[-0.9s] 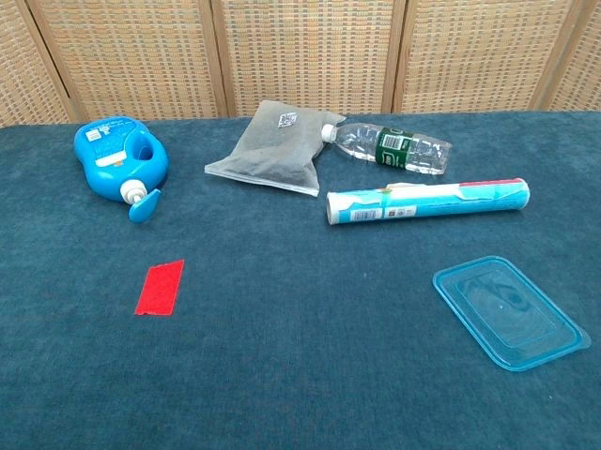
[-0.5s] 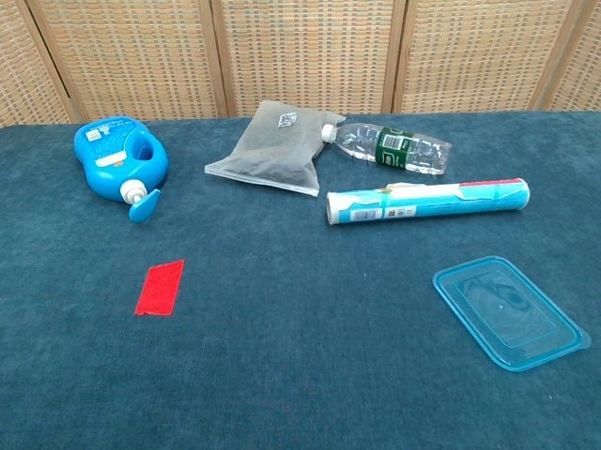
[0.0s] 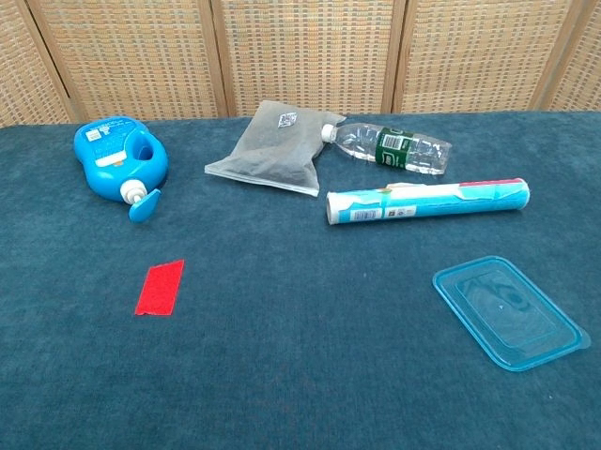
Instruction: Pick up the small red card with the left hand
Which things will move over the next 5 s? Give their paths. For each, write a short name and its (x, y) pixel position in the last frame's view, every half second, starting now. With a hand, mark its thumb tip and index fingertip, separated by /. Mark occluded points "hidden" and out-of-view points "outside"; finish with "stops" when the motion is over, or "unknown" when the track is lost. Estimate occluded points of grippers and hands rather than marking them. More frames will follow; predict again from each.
left robot hand: outside outside (39, 269)/(79, 151) (111, 300)/(153, 202) (134, 312)/(176, 223) (145, 316)/(187, 230) (154, 315)/(193, 233) (146, 268)/(185, 220) (133, 284)/(162, 247) (133, 303)/(160, 262) (142, 315)/(169, 273)

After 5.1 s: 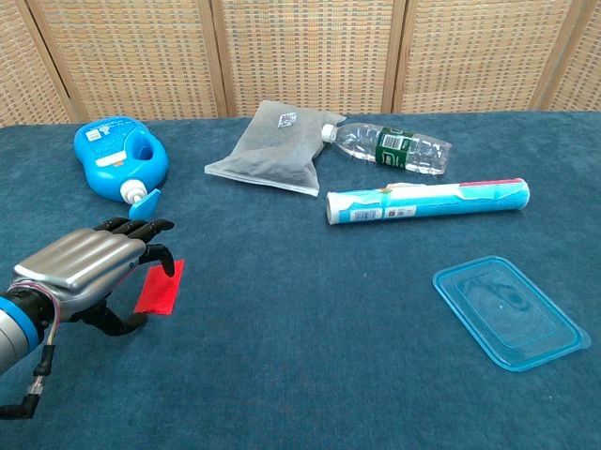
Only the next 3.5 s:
small red card: (160, 288) (160, 287) (161, 282) (161, 281) (161, 272) (166, 241) (169, 187) (131, 174)
left robot hand: (145, 317)/(171, 275) (150, 310)/(171, 276) (152, 303)/(156, 293) (146, 299)/(148, 293) (150, 270)/(151, 265) (154, 227)/(154, 221) (143, 178)/(141, 169) (93, 170)/(87, 155)

